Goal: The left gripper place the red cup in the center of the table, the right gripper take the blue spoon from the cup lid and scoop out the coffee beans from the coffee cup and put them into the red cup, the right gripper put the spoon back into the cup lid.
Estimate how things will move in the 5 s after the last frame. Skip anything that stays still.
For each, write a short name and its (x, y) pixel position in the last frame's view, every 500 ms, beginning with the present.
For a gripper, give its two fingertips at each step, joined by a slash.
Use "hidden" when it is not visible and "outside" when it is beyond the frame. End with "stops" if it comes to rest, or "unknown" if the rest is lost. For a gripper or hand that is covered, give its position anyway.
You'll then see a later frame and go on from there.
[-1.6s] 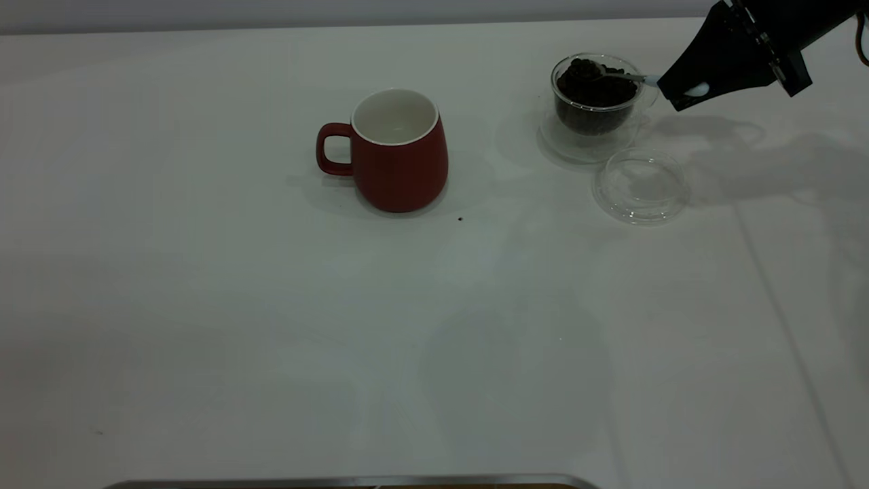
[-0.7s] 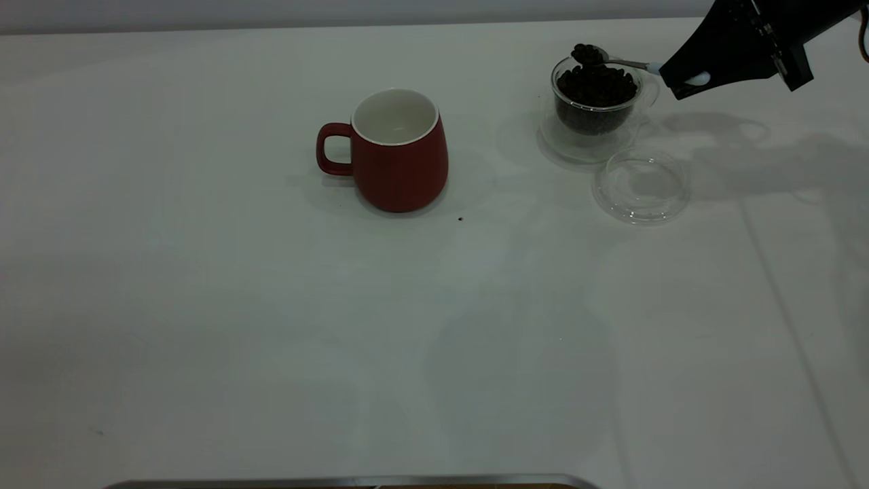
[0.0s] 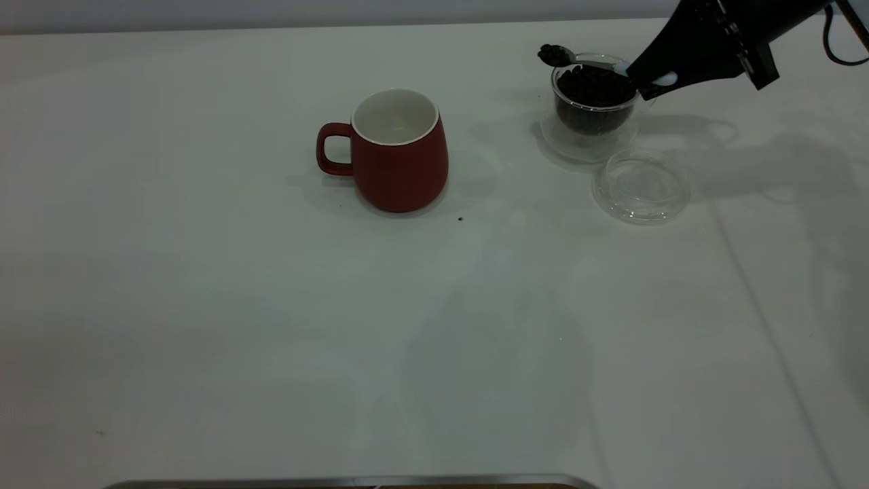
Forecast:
metal spoon with light blue handle: (608, 67) (552, 67) (496, 77) (456, 94) (450, 102) (460, 110) (479, 96) (491, 102) (592, 58) (705, 98) (694, 123)
robot's right gripper: (634, 80)/(639, 88) (588, 72)/(594, 79) (532, 87)/(538, 94) (485, 108)/(492, 114) (482, 118)/(490, 123) (491, 131)/(498, 133) (516, 112)/(524, 111) (523, 121)/(531, 121) (638, 66)/(644, 68) (748, 106)/(756, 109) (742, 160)/(750, 163)

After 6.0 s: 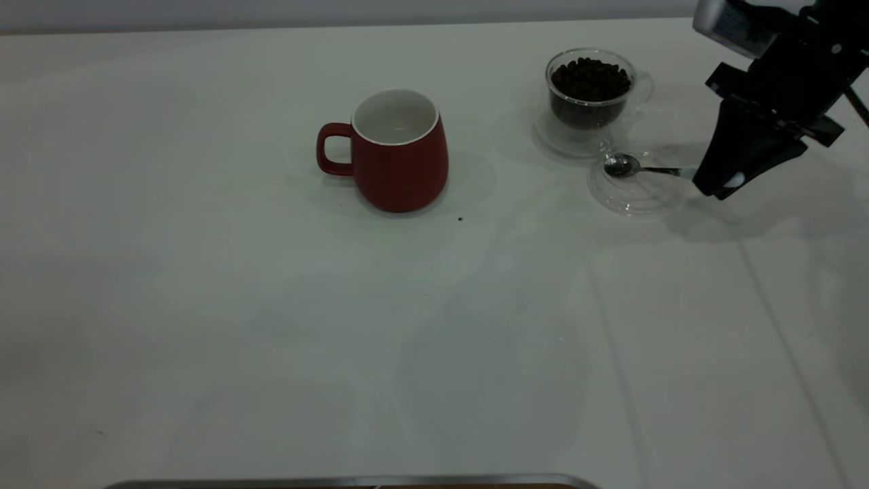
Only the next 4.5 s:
metal spoon with light blue handle: (673, 171) (672, 174) (673, 179) (690, 207) (731, 242) (751, 254) stops
robot's right gripper: (701, 187)/(708, 189) (695, 200)/(702, 202) (693, 211)/(701, 214) (689, 213)/(708, 221) (703, 193)/(723, 199) (711, 141)/(732, 148) outside outside outside outside

